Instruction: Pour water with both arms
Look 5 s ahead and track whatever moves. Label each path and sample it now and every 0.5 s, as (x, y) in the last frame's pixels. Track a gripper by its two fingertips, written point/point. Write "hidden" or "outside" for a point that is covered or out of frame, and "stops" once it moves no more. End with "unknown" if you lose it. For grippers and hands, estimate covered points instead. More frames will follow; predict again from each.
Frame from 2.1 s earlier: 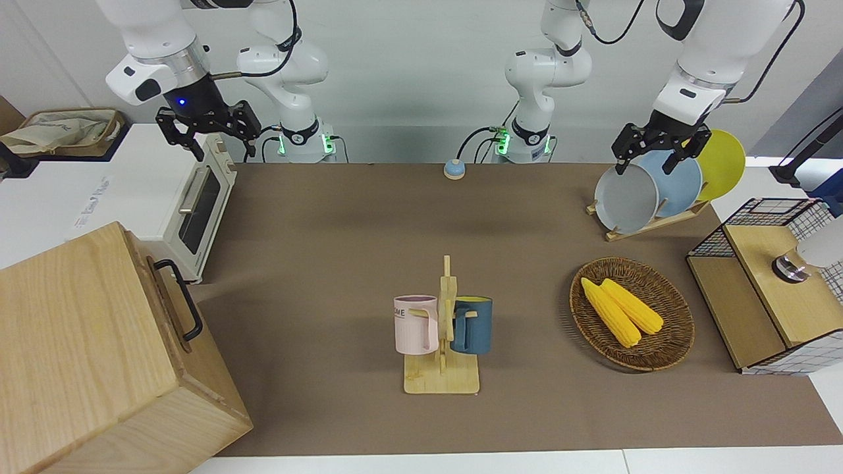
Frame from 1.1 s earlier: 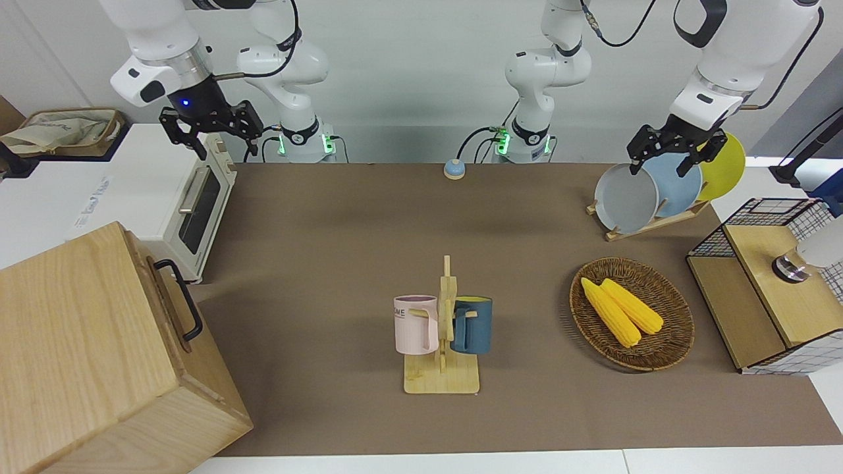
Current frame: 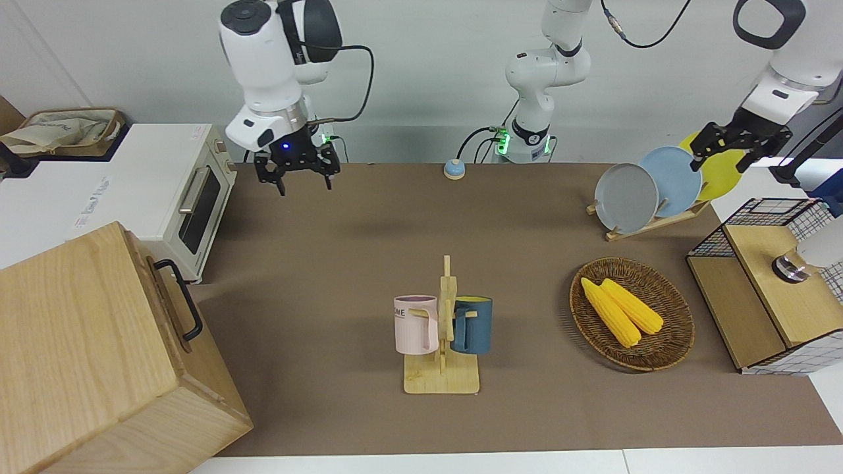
white bottle with silver cap: (818, 249) (818, 249) (818, 249) (818, 249) (818, 249) (818, 249) (818, 249) (819, 249) (819, 249) (822, 248) (830, 234)
left gripper: (282, 196)/(329, 190) (321, 229)/(368, 219) (337, 252)/(382, 241) (346, 273)/(391, 260) (356, 293)/(399, 279) (375, 313)/(406, 297) (386, 316)/(397, 305) (389, 317)/(394, 307) (389, 317)/(393, 308) (386, 318)/(391, 309) (374, 318)/(379, 309)
right gripper: (694, 170)/(740, 171) (759, 176)/(798, 183) (780, 194)/(816, 196) (790, 215)/(824, 209) (801, 236)/(831, 222) (800, 249)/(830, 234) (799, 254)/(828, 240) (800, 258)/(826, 243) (803, 261)/(825, 245) (807, 261)/(829, 245) (822, 244)/(838, 229)

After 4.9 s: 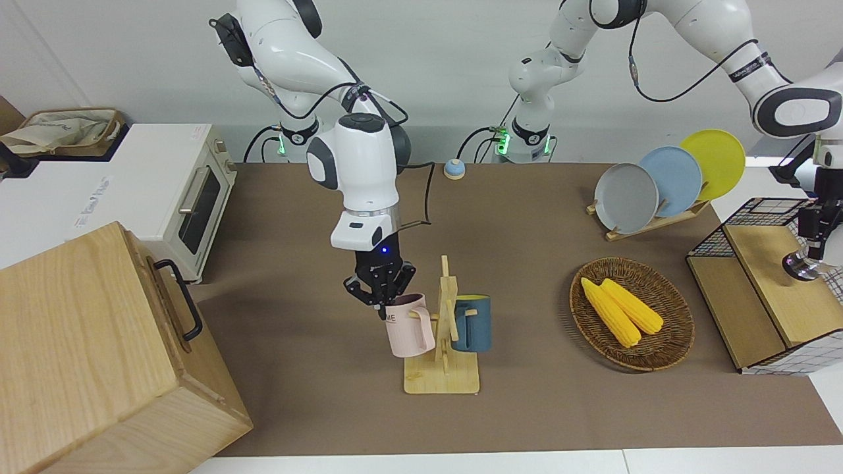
pink mug: (410, 325) (381, 324) (357, 320) (344, 304) (372, 266) (401, 227) (435, 207) (480, 215) (497, 224) (499, 229) (500, 230)
white bottle with silver cap: (827, 248) (836, 200) (827, 176) (802, 160) (770, 159) (738, 158) (699, 161) (649, 171) (617, 177) (599, 179) (583, 178)
left gripper: (382, 319)/(387, 309) (353, 317)/(359, 308) (330, 314)/(335, 304) (318, 299)/(324, 290) (350, 259)/(356, 251) (382, 219)/(388, 213) (420, 198)/(426, 193) (468, 204)/(475, 200) (488, 213)/(495, 209) (479, 210)/(496, 209) (462, 199)/(495, 203)
right gripper: (815, 259)/(836, 244) (834, 208)/(842, 193) (821, 184)/(835, 171) (783, 175)/(808, 161) (747, 174)/(774, 160) (711, 173)/(740, 160) (670, 175)/(701, 163) (623, 181)/(656, 172) (593, 185)/(626, 178) (576, 186)/(608, 180) (561, 185)/(594, 178)

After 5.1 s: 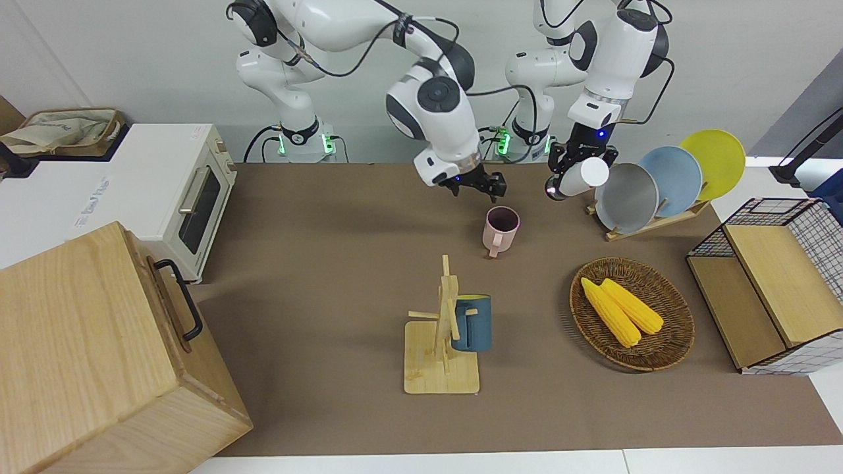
white bottle with silver cap: (578, 178) (557, 171) (537, 171) (527, 172) (523, 172) (523, 173) (521, 174) (520, 178) (520, 181) (518, 188) (515, 195)
left gripper: (457, 196)/(495, 201) (390, 172)/(434, 176) (271, 182)/(321, 182) (216, 173)/(269, 171) (190, 166)/(244, 163) (189, 162)/(243, 160) (192, 159)/(246, 157) (200, 159)/(254, 155) stops
right gripper: (557, 184)/(590, 178) (538, 176)/(569, 171) (519, 175)/(551, 171) (511, 175)/(542, 172) (506, 175)/(539, 172) (505, 175)/(538, 173) (504, 177)/(537, 174) (503, 180)/(537, 177) (503, 182)/(536, 180) (502, 188)/(533, 185) (501, 191)/(530, 189)

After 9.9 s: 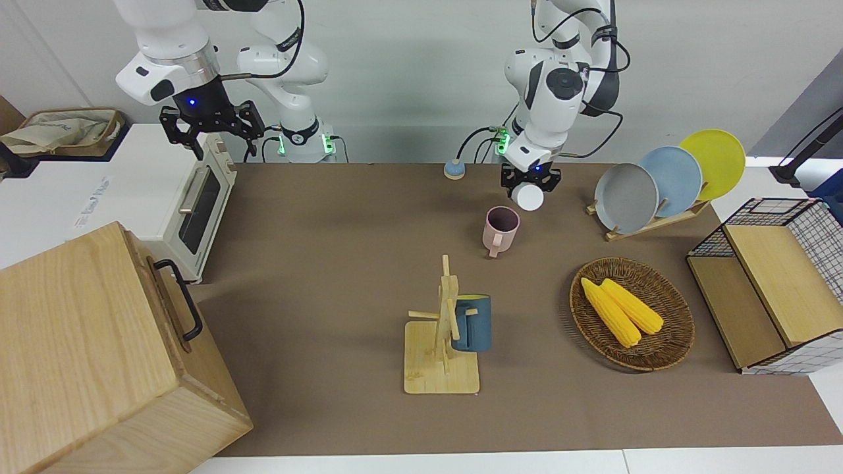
white bottle with silver cap: (527, 195) (568, 206) (614, 213) (639, 212) (723, 212) (796, 206) (817, 198) (822, 213) (830, 236) (828, 255) (826, 261)
right gripper: (510, 196)/(541, 192) (548, 212)/(581, 206) (591, 222)/(623, 215) (615, 223)/(647, 215) (697, 230)/(727, 216) (769, 226)/(798, 211) (799, 208)/(826, 194) (807, 221)/(833, 208) (819, 241)/(840, 228) (814, 263)/(838, 248) (811, 270)/(835, 254)

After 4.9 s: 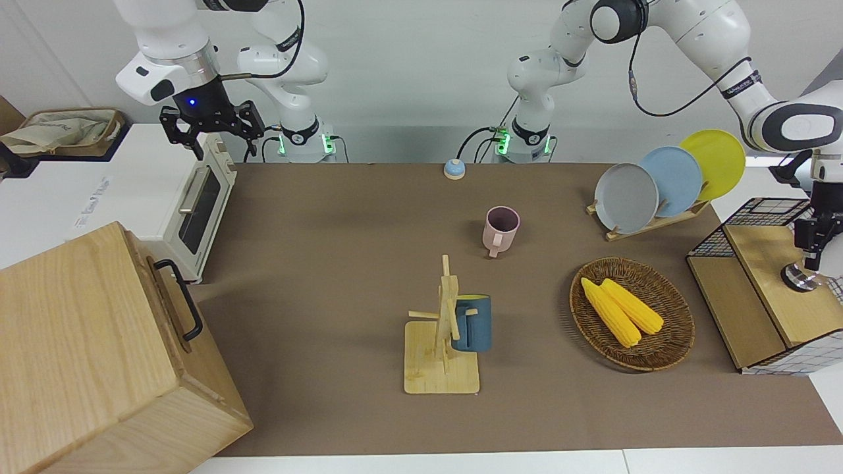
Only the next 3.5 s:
right gripper: (811, 270)/(835, 254) (811, 270)/(835, 254) (810, 267)/(838, 251) (810, 263)/(840, 246) (807, 251)/(840, 236) (795, 226)/(834, 219) (737, 191)/(782, 189) (666, 179)/(716, 179)

